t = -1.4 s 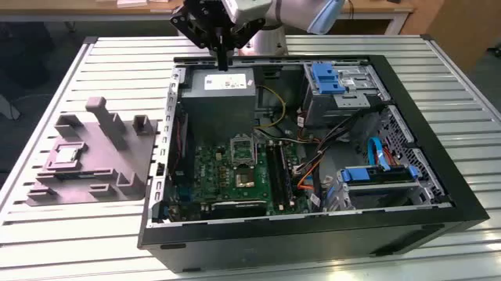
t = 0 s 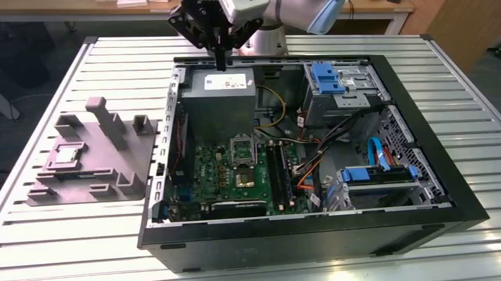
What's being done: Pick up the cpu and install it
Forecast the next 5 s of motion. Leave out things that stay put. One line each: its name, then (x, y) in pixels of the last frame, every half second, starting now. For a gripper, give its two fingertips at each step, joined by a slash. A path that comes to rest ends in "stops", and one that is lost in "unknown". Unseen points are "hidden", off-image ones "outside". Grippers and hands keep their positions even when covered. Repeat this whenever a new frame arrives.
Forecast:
gripper: (224, 70)/(223, 70) (222, 70)/(222, 70) (220, 70)/(220, 70) (219, 71)/(219, 71) (218, 71)/(217, 71) (217, 71)/(216, 71) (215, 71)/(215, 71) (215, 71)/(214, 71) (214, 71)/(214, 71) (214, 71)/(213, 71) (210, 73)/(210, 73)

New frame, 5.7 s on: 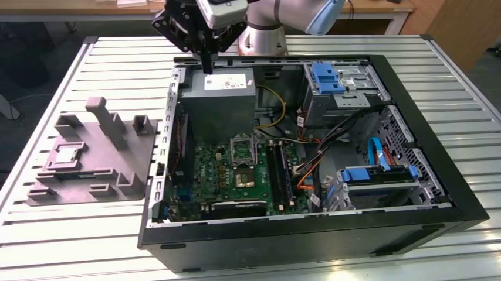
gripper: (210, 73)/(210, 73) (209, 76)/(209, 76) (208, 76)/(208, 76) (207, 76)/(207, 76) (206, 76)/(205, 76) (204, 77)/(203, 77) (202, 77)/(202, 77) stops

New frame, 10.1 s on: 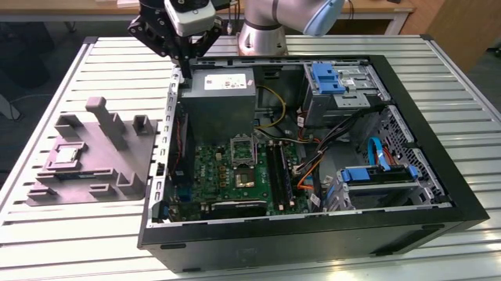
gripper: (191, 78)/(190, 78) (190, 78)/(190, 78) (183, 79)/(182, 79) (182, 79)/(182, 79) (180, 79)/(180, 79) (177, 79)/(177, 79) (176, 79)/(175, 79) stops

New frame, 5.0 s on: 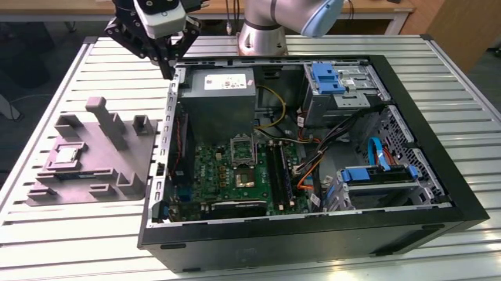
gripper: (172, 80)/(171, 80) (171, 80)/(170, 80) (166, 80)/(166, 80) (160, 81)/(160, 81) (157, 81)/(157, 81) (155, 81)/(155, 81) (153, 82)/(153, 82) stops

